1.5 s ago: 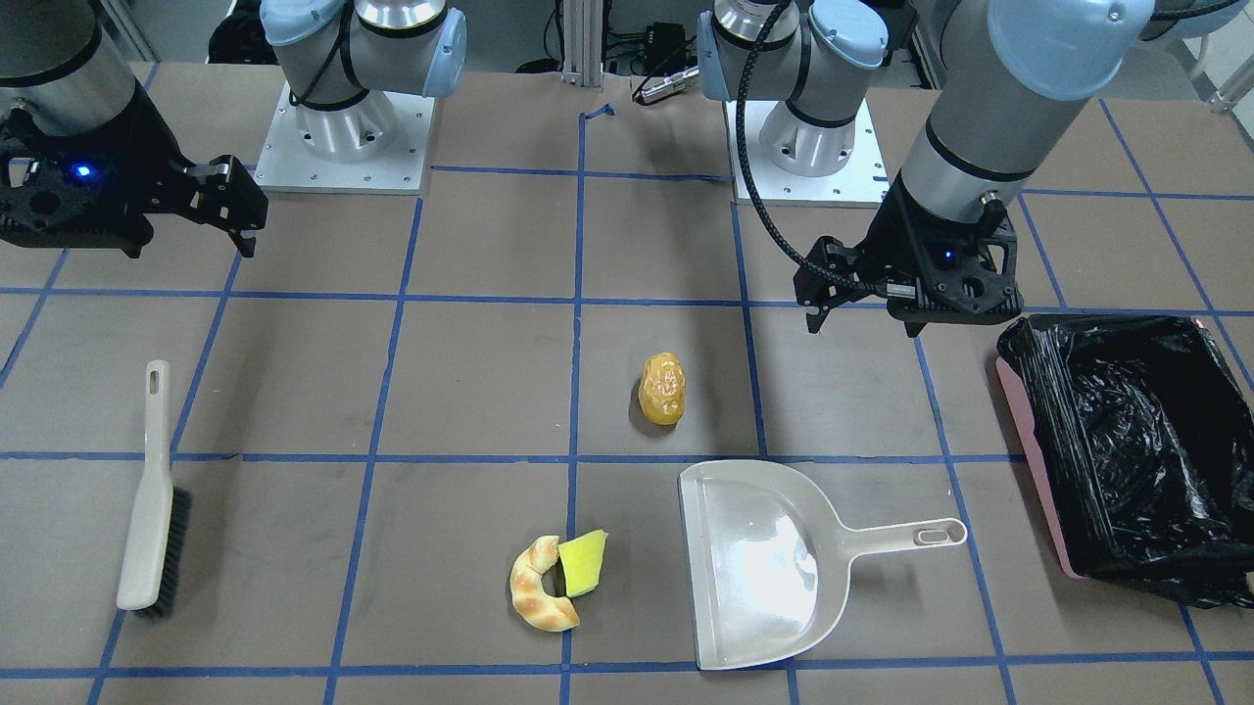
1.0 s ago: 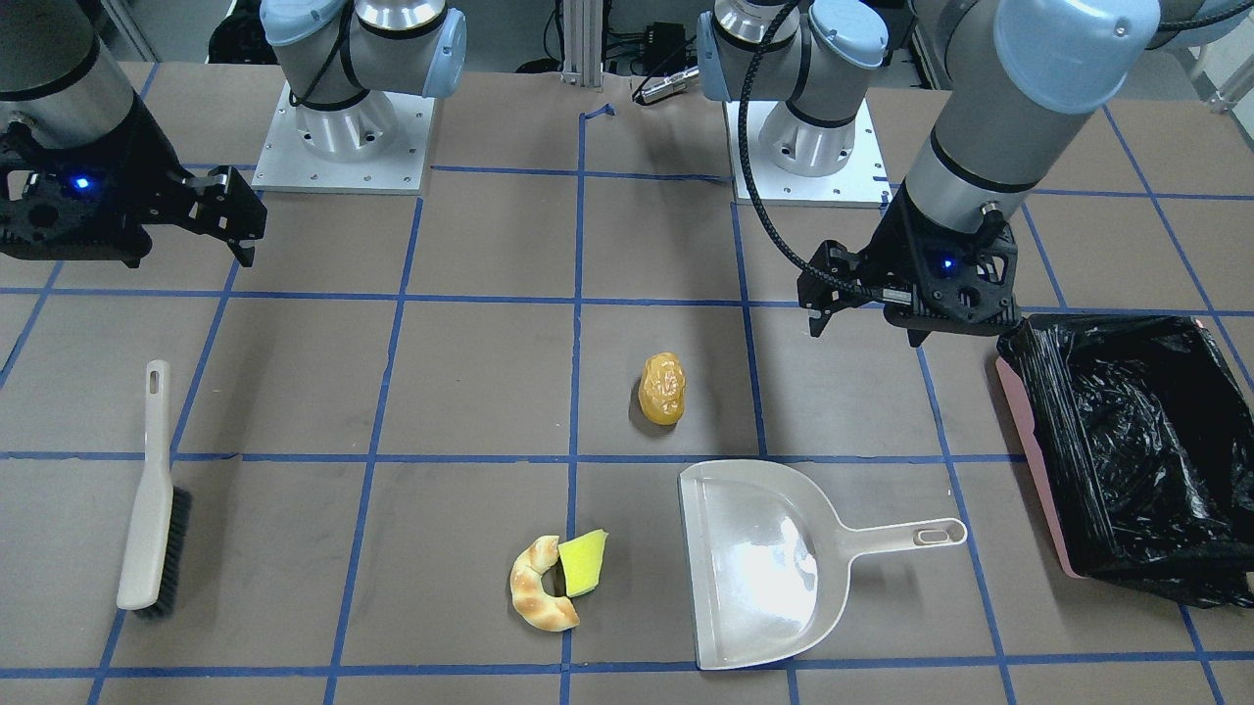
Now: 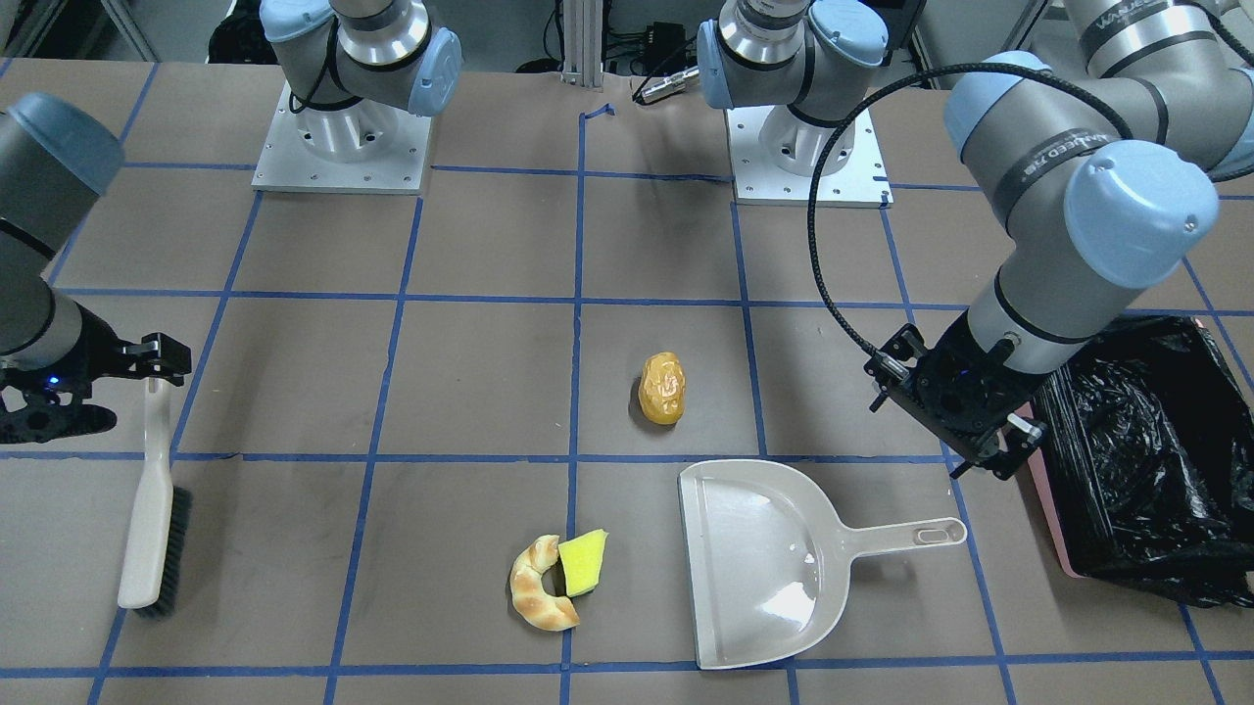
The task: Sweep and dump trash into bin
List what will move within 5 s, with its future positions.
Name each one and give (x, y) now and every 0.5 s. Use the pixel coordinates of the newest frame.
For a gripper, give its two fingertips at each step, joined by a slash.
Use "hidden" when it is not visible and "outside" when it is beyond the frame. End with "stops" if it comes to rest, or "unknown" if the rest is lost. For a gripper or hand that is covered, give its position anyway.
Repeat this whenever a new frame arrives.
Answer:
white hand brush: (151, 505) (141, 510) (132, 515) (122, 521) (224, 519) (334, 517) (445, 515) (531, 523) (612, 532) (649, 530) (681, 527)
croissant: (539, 586) (539, 586) (539, 586) (539, 586) (539, 586) (539, 586) (539, 586) (588, 596) (646, 608) (676, 619) (702, 631)
yellow and green sponge: (582, 562) (582, 562) (582, 562) (582, 562) (582, 562) (582, 562) (582, 562) (621, 572) (667, 584) (709, 576) (751, 565)
robot's left gripper: (949, 468)/(876, 409) (952, 546)/(911, 464) (942, 570)/(913, 489) (930, 574)/(904, 494) (917, 573)/(894, 495) (905, 562)/(887, 496) (896, 542)/(888, 515) (893, 535)/(886, 509) stops
robot's right gripper: (176, 378)/(90, 388) (196, 386)/(118, 396) (182, 393)/(138, 398) (155, 394)/(130, 397) (239, 379)/(214, 377) (379, 385)/(356, 381) (479, 394)/(458, 390) (561, 413)/(541, 409) (625, 418)/(605, 416) (684, 419)/(664, 419) (714, 412)/(693, 411)

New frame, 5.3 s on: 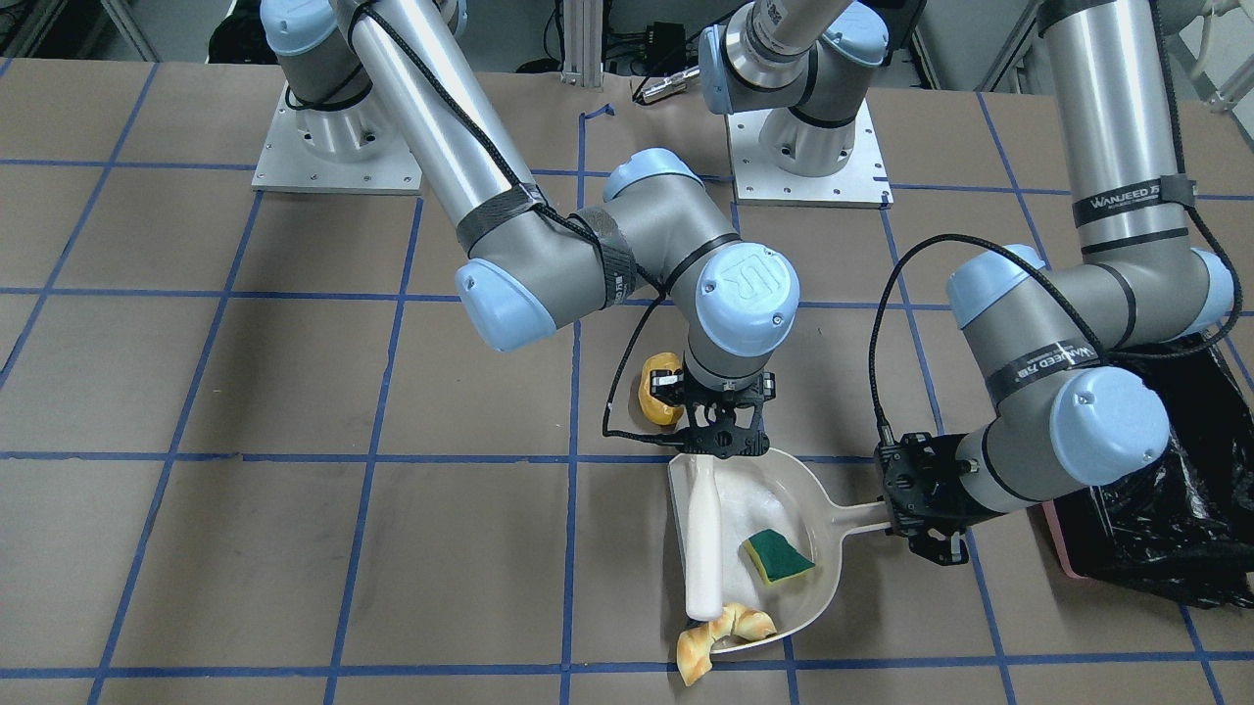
white hand brush: (701, 525) (666, 535) (631, 546) (613, 558) (657, 577) (662, 579) (633, 565) (603, 552) (526, 483) (454, 415) (495, 375)
white dustpan: (776, 544) (776, 543) (776, 542) (777, 540) (782, 539) (783, 539) (783, 539) (782, 538) (776, 530) (772, 520) (803, 493)
croissant: (719, 638) (715, 636) (711, 633) (710, 627) (721, 612) (724, 601) (719, 593) (713, 586) (708, 578) (705, 568) (736, 539)
yellow and green sponge: (778, 558) (778, 557) (778, 555) (779, 554) (784, 551) (785, 550) (783, 550) (782, 550) (778, 542) (775, 534) (807, 511)
robot's left gripper: (889, 528)/(882, 501) (891, 528)/(884, 501) (888, 524)/(880, 498) (894, 524)/(887, 498) (896, 523)/(889, 497) (897, 522)/(889, 496) (895, 522)/(887, 496) (893, 522)/(886, 495) (893, 520)/(886, 493) (884, 509)/(878, 483) (918, 492)/(912, 466)
robot's right gripper: (705, 385)/(684, 383) (652, 323)/(631, 320) (583, 376)/(561, 378) (560, 477)/(540, 485) (598, 495)/(579, 504) (633, 433)/(615, 441) (617, 408)/(599, 416) (550, 435)/(530, 444) (465, 378)/(441, 382) (470, 293)/(448, 291) (514, 264)/(494, 260)

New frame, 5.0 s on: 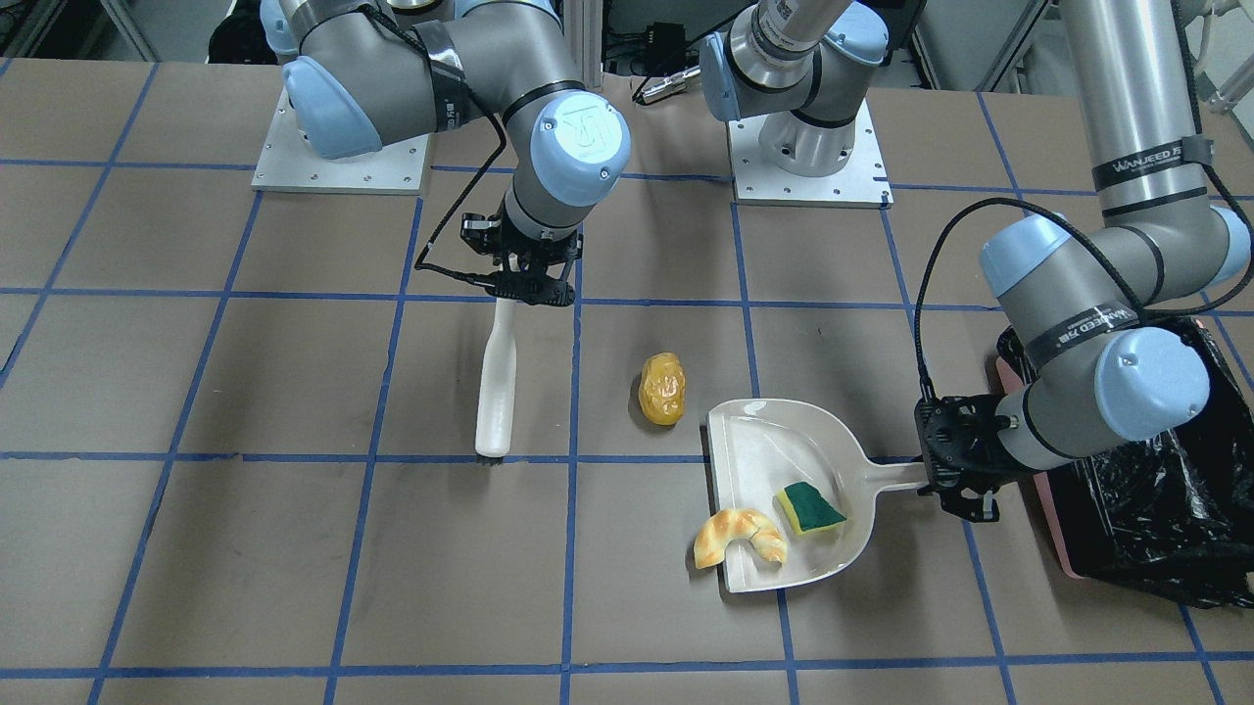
white hand brush: (498, 372) (533, 358) (568, 344) (603, 330) (657, 341) (719, 353) (743, 350) (701, 323) (659, 297) (565, 323) (462, 365)
white dustpan: (805, 492) (802, 464) (799, 437) (796, 409) (801, 409) (801, 409) (801, 410) (804, 413) (807, 415) (882, 414) (973, 407)
yellow-brown potato: (662, 388) (662, 388) (662, 388) (662, 388) (695, 393) (751, 388) (798, 381) (800, 382) (801, 384) (872, 379) (960, 367)
croissant: (739, 537) (735, 506) (731, 476) (727, 445) (736, 449) (747, 456) (756, 461) (761, 463) (766, 466) (857, 472) (968, 471)
yellow and green sponge: (809, 509) (804, 482) (799, 454) (794, 427) (800, 426) (803, 432) (805, 439) (809, 441) (813, 442) (895, 441) (996, 430)
robot's left gripper: (920, 490)/(914, 464) (925, 445)/(922, 420) (901, 418)/(899, 395) (899, 416)/(896, 393) (909, 413)/(906, 390) (906, 412)/(903, 389) (904, 412)/(901, 389) (905, 413)/(901, 390) (912, 413)/(907, 390) (967, 411)/(958, 388) (1088, 379)/(1074, 355)
robot's right gripper: (518, 262)/(498, 259) (563, 241)/(544, 237) (601, 221)/(583, 216) (636, 229)/(618, 224) (681, 243)/(663, 239) (752, 258)/(735, 254) (769, 260)/(751, 256) (744, 224)/(728, 219) (691, 195)/(674, 187) (582, 200)/(563, 194) (486, 245)/(466, 241)

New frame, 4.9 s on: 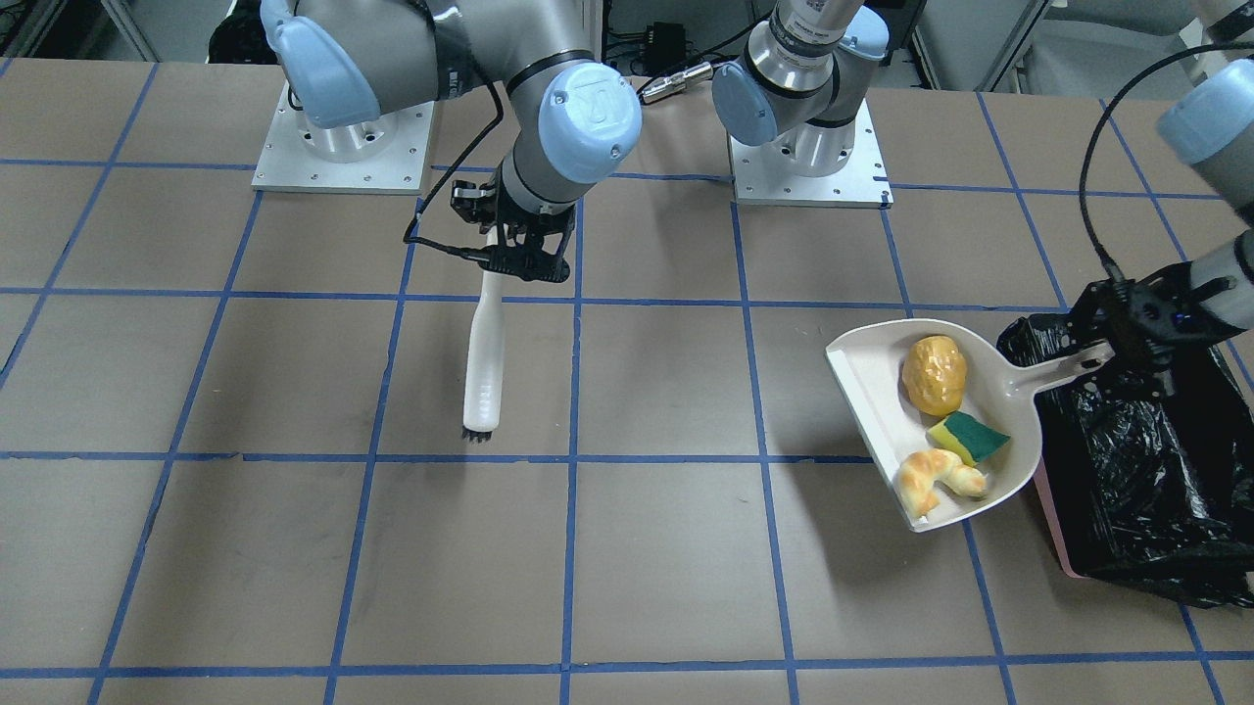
white hand brush: (484, 349) (380, 431) (275, 510) (156, 533) (115, 540) stops
white dustpan: (948, 413) (1067, 382) (1183, 351) (1206, 326) (1219, 320) (1226, 324) (1233, 328) (1205, 342) (1170, 358) (1104, 388) (976, 448)
yellow-brown potato: (935, 374) (1057, 340) (1172, 308) (1127, 329) hidden hidden hidden hidden hidden hidden hidden
croissant: (938, 478) (1081, 445) (1217, 413) (1227, 397) (1206, 405) (1168, 426) (1131, 447) hidden hidden hidden hidden
yellow and green sponge: (968, 439) (1102, 398) (1231, 357) (1241, 335) (1231, 346) (1210, 374) (1189, 403) hidden hidden hidden hidden
robot's left gripper: (1061, 388)/(1049, 364) (1199, 336)/(1179, 313) outside outside outside outside outside outside outside outside (1114, 433)/(1103, 404)
robot's right gripper: (504, 233)/(483, 229) (409, 300)/(386, 297) (303, 373)/(279, 372) (169, 411)/(145, 410) (155, 422)/(131, 422) (156, 427)/(132, 426) (170, 428)/(109, 426) (142, 420)/(49, 414) (97, 363)/outside (91, 334)/outside (93, 331)/outside

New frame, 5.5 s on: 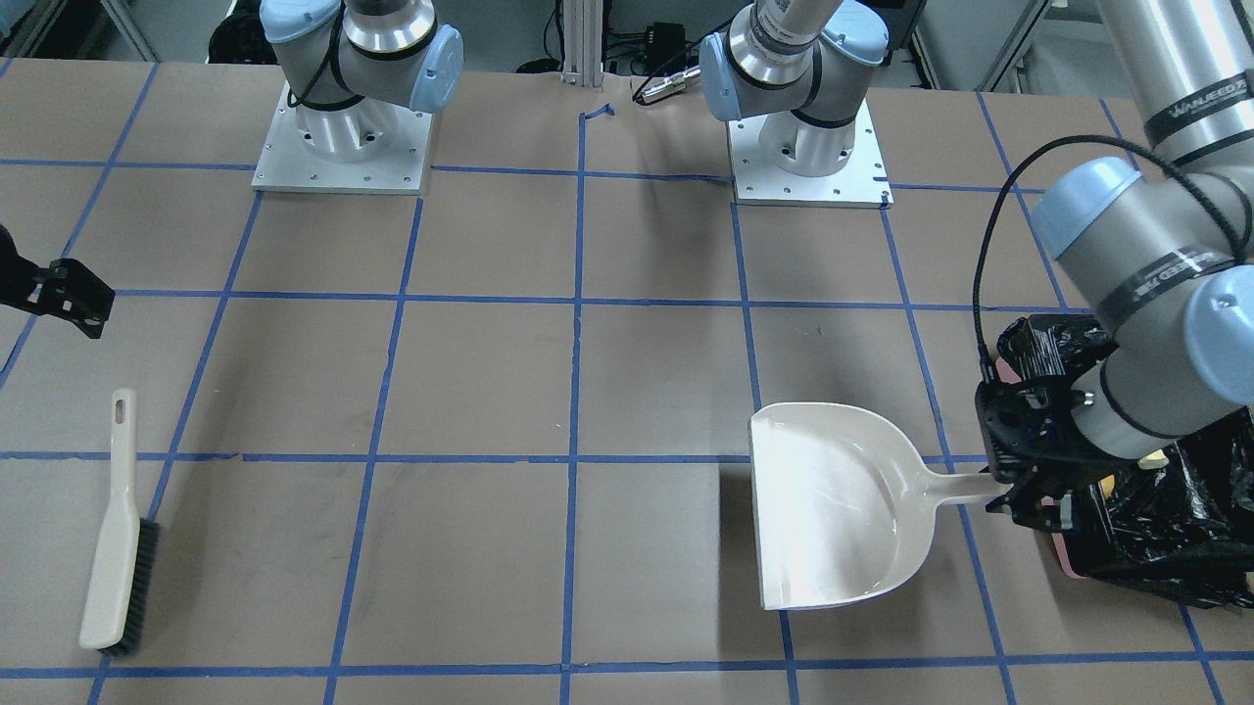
white dustpan: (858, 503) (832, 535) (823, 542) stops
robot's left gripper: (995, 505)/(988, 477) (958, 545)/(953, 516) (944, 554)/(939, 526) (940, 555)/(935, 526) (947, 564)/(933, 504) (906, 522)/(882, 460) (886, 428)/(838, 364) (879, 354)/(798, 301) (880, 306)/(786, 275) (874, 296)/(780, 275) (877, 287)/(782, 269)
robot's right gripper: (94, 331)/outside (94, 331)/outside (94, 331)/outside (108, 342)/(2, 335) (190, 319)/(86, 298) (285, 263)/(181, 240) (306, 239)/(204, 221) (326, 242)/(223, 234) stops

